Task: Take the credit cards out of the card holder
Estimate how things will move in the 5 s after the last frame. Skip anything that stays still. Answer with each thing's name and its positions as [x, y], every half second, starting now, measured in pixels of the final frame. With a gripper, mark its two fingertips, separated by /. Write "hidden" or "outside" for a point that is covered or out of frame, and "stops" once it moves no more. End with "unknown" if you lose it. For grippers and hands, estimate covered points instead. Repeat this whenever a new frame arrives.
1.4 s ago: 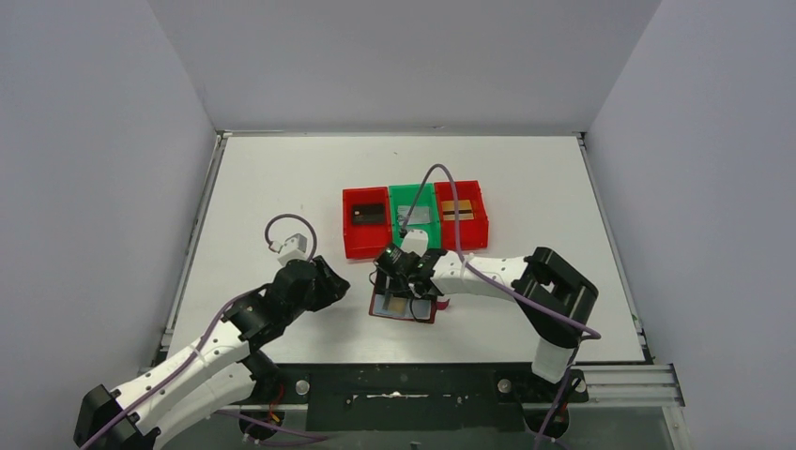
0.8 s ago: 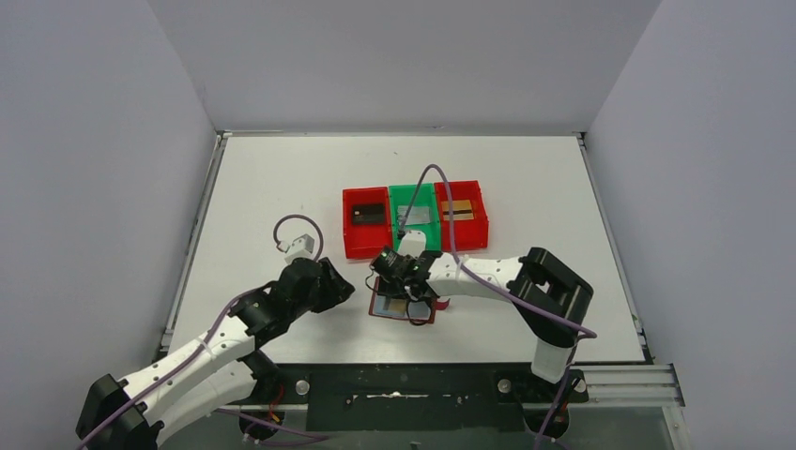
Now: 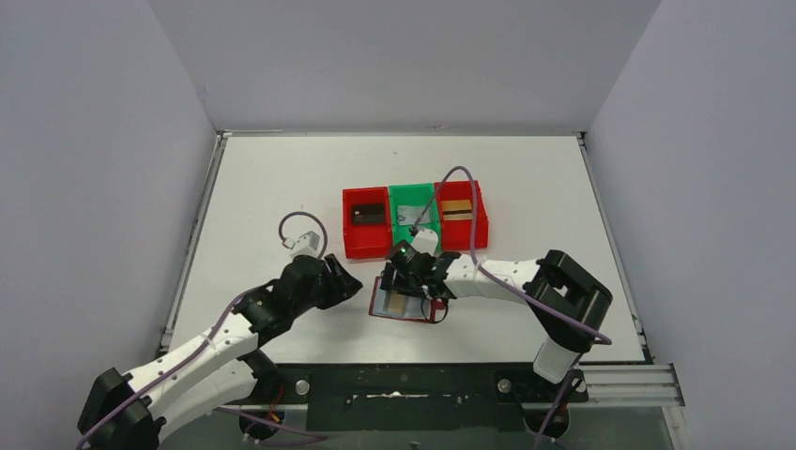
gold credit card: [392, 300] [393, 299] [394, 298] [395, 297] [397, 296] hidden hidden [415, 301] stops
robot's left gripper: [349, 289]/[361, 284] [332, 287]/[344, 281] [345, 289]/[357, 284] [377, 296]/[389, 293] [390, 299]/[396, 298] [400, 297]/[406, 296] [411, 304]/[418, 304] [386, 282]/[398, 281] [382, 285]/[395, 284] [385, 290]/[398, 288] [401, 286]/[413, 285]
robot's right gripper: [384, 285]/[407, 290] [384, 288]/[404, 289] [387, 285]/[403, 289] [386, 283]/[400, 289] [387, 283]/[400, 289] [392, 279]/[413, 288] [428, 272]/[445, 281] [421, 284]/[433, 289] [416, 300]/[426, 302] [420, 303]/[427, 305] [426, 306]/[427, 306]

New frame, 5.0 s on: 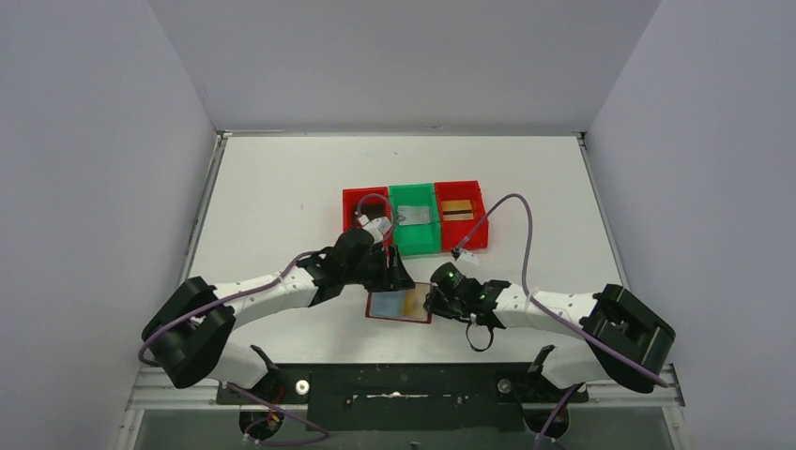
robot's left gripper: [402, 285]/[414, 285] [400, 297]/[412, 297] [403, 299]/[412, 299] [405, 299]/[413, 299] [405, 299]/[406, 299] stops

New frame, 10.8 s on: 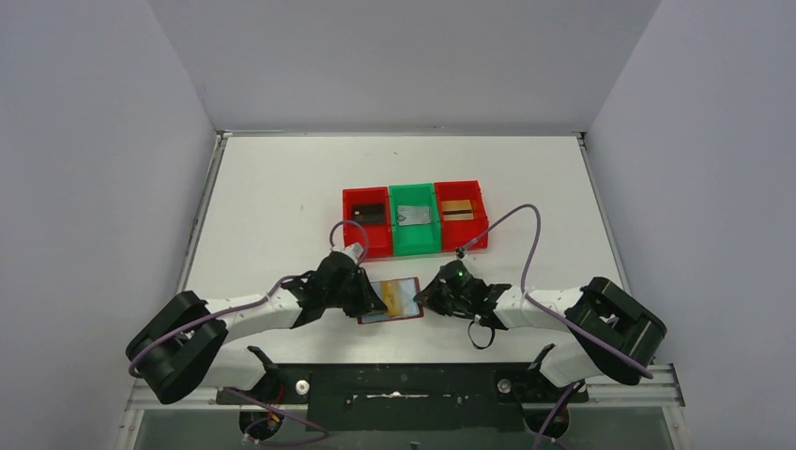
gold credit card: [389, 298] [386, 297] [380, 290] [382, 281] [385, 278] [386, 278] [397, 270] [449, 223] [453, 211] [455, 211] hidden
robot's left gripper: [387, 309]/[387, 309] [384, 308]/[384, 308] [380, 301]/[380, 301] [379, 292]/[379, 292] [379, 291]/[379, 291] [378, 291]/[378, 291] [374, 290]/[378, 289] [353, 282]/[369, 279] [326, 267]/[351, 262] [297, 258]/[330, 254] [288, 257]/[322, 252]
robot's right gripper: [416, 300]/[416, 300] [417, 298]/[428, 303] [402, 284]/[417, 288] [392, 279]/[406, 283] [387, 272]/[391, 274] [387, 273]/[387, 273] [392, 273]/[392, 273] [446, 220]/[446, 220] [467, 210]/[467, 210] [469, 204]/[469, 204] [458, 198]/[458, 198]

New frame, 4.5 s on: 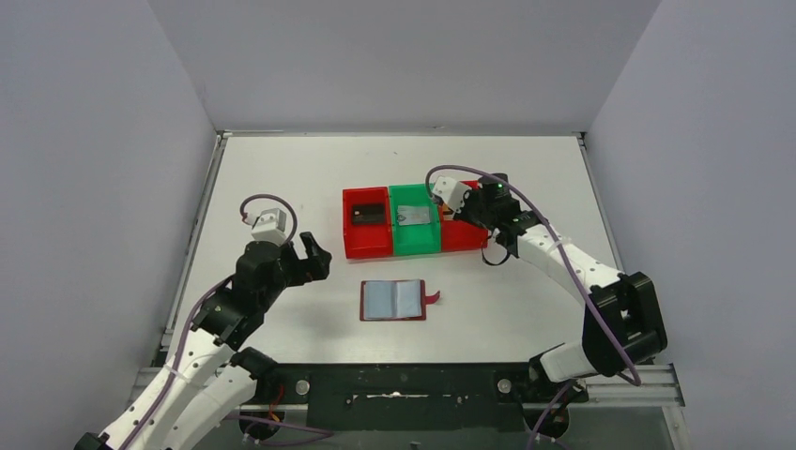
robot's left gripper: [296, 258]/[329, 254] [288, 257]/[321, 252] [287, 257]/[321, 252] [287, 257]/[321, 252] [287, 258]/[321, 252] [289, 258]/[323, 253] [288, 259]/[322, 253] [276, 258]/[311, 249] stops
robot's right gripper: [469, 205]/[469, 205] [458, 198]/[458, 198] [455, 199]/[455, 199] [454, 205]/[454, 205] [451, 196]/[451, 193] [453, 207]/[454, 201] [414, 221]/[429, 213] [383, 279]/[404, 280] [371, 292]/[395, 291] [369, 296]/[392, 295] [369, 295]/[386, 294]

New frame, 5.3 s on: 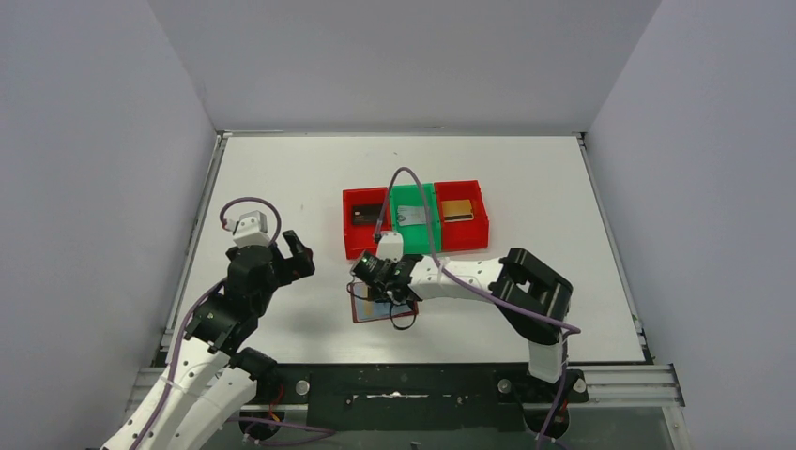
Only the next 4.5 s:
robot's left gripper: [275, 259]/[310, 250] [324, 266]/[352, 263] [368, 298]/[387, 294] [374, 302]/[393, 296] [383, 304]/[400, 299] [385, 303]/[402, 298] [394, 301]/[409, 296] [401, 300]/[412, 296] [399, 295]/[407, 292] [402, 283]/[413, 283]
robot's right gripper: [376, 293]/[382, 292] [380, 292]/[384, 293] [384, 293]/[387, 295] [385, 293]/[388, 295] [385, 291]/[389, 295] [392, 287]/[401, 294] [414, 282]/[425, 290] [412, 287]/[418, 291] [399, 294]/[406, 297] [413, 280]/[421, 285]

